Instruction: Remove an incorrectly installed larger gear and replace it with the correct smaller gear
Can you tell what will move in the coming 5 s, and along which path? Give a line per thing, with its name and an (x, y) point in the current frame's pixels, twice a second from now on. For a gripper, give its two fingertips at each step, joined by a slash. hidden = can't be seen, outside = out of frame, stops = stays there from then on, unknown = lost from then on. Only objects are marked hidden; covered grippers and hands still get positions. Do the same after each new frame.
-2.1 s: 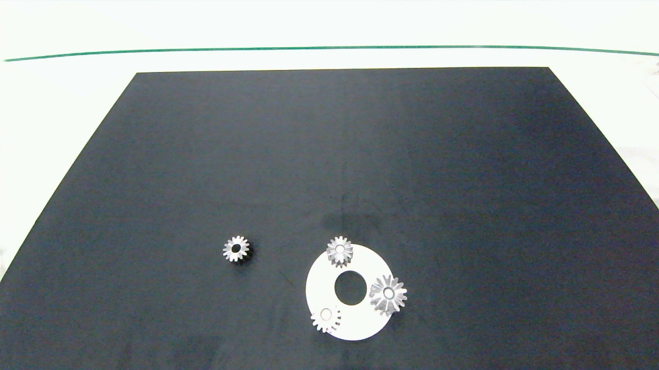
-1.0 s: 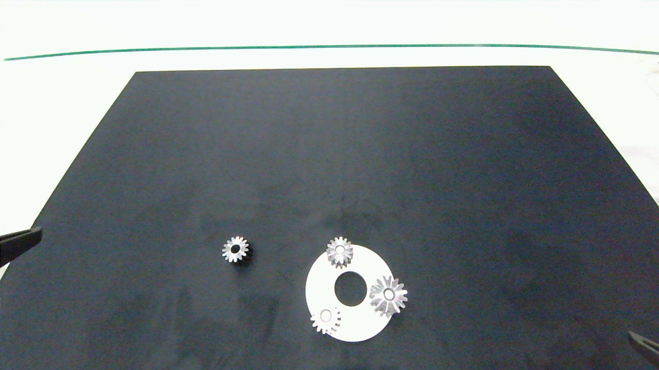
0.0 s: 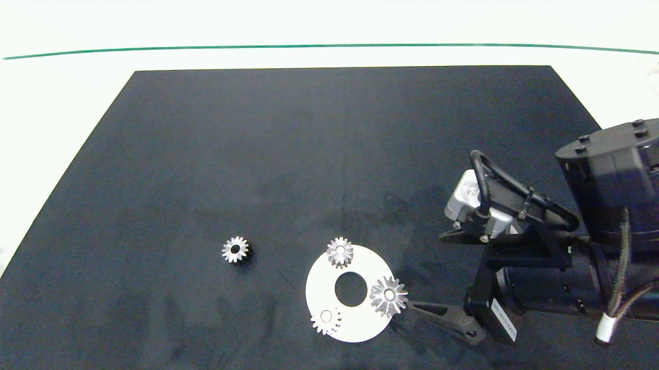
large silver gear: (388, 297) (388, 297) (388, 297) (388, 297) (388, 297) (388, 297) (388, 297) (387, 298) (388, 297) (406, 291) (430, 283)
robot's right gripper: (411, 298)/(443, 236) (389, 314)/(420, 250) (380, 313)/(407, 251) (378, 316)/(403, 255) (373, 315)/(395, 259) (370, 311)/(389, 266) (377, 312)/(391, 275) (380, 306)/(390, 279) (382, 300)/(389, 282) (385, 290)/(391, 275) (409, 282)/(415, 266)

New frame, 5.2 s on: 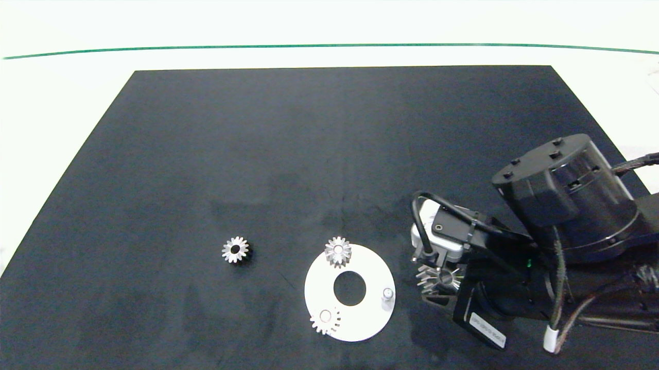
large silver gear: (440, 281) (458, 289) (474, 298) (474, 303) stops
robot's left gripper: outside outside/(9, 199) outside/(10, 199) outside/(11, 200) outside/(20, 209) (81, 195)/(155, 214) (191, 222)/(252, 254) (219, 227)/(274, 262) (220, 234)/(272, 269) (224, 226)/(272, 259) (220, 229)/(267, 260)
robot's right gripper: (434, 279)/(441, 264) (474, 287)/(481, 274) (466, 298)/(472, 286) (455, 325)/(484, 269) (480, 312)/(516, 255) (584, 266)/(651, 215) (641, 240)/outside (653, 238)/outside outside outside (658, 238)/outside

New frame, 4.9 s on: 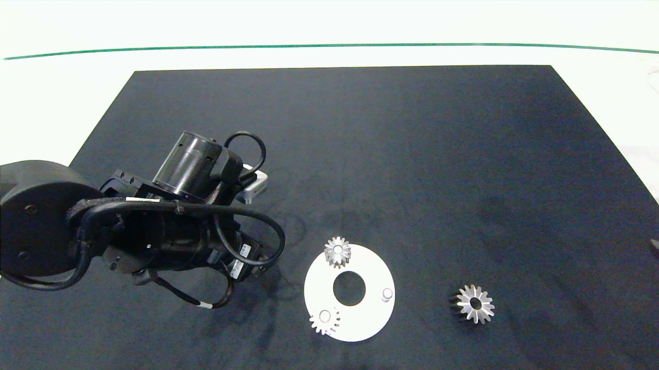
small silver gear: hidden hidden (237, 250) (237, 250) (237, 250) (237, 250) (238, 251) (235, 251) (242, 242) (275, 241) hidden
robot's left gripper: (221, 229)/(268, 260) (209, 230)/(255, 259) (208, 237)/(250, 266) (221, 240)/(257, 263) (226, 242)/(254, 261) (229, 245)/(250, 259) (231, 247)/(245, 256) (231, 251)/(239, 256) (233, 234)/(238, 238) (275, 236)/(280, 242) (332, 245)/(337, 253)
robot's right gripper: (658, 238)/outside (654, 241)/outside (655, 241)/outside (658, 241)/outside outside outside outside outside outside outside outside

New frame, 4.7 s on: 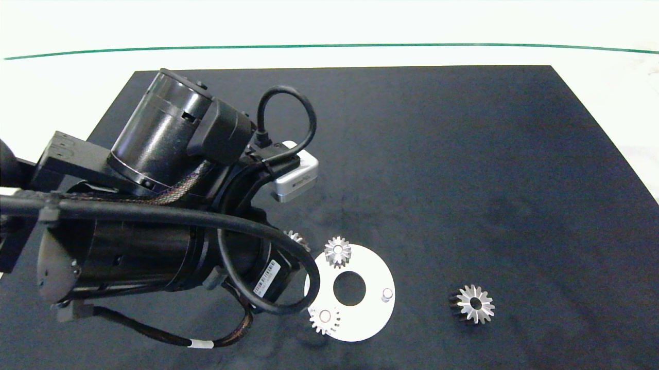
robot's left gripper: (290, 245)/(296, 251) (347, 245)/(353, 252) (384, 270)/(390, 278) (389, 278)/(395, 286) (400, 283)/(405, 291) (398, 284)/(403, 292) (394, 287)/(399, 295) (389, 284)/(393, 291) (389, 284)/(394, 292) (374, 257)/(413, 323) (368, 248)/(408, 314)

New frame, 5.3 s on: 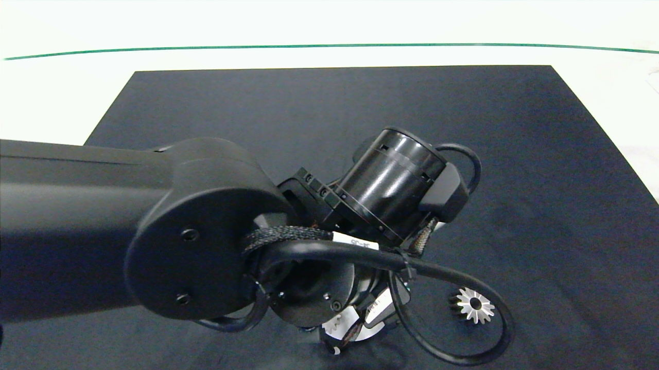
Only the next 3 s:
robot's left gripper: (348, 228)/(391, 291) (341, 226)/(383, 289) (345, 229)/(387, 289) (345, 232)/(386, 293) (345, 231)/(386, 290) (300, 175)/(349, 227) (46, 95)/(136, 127)

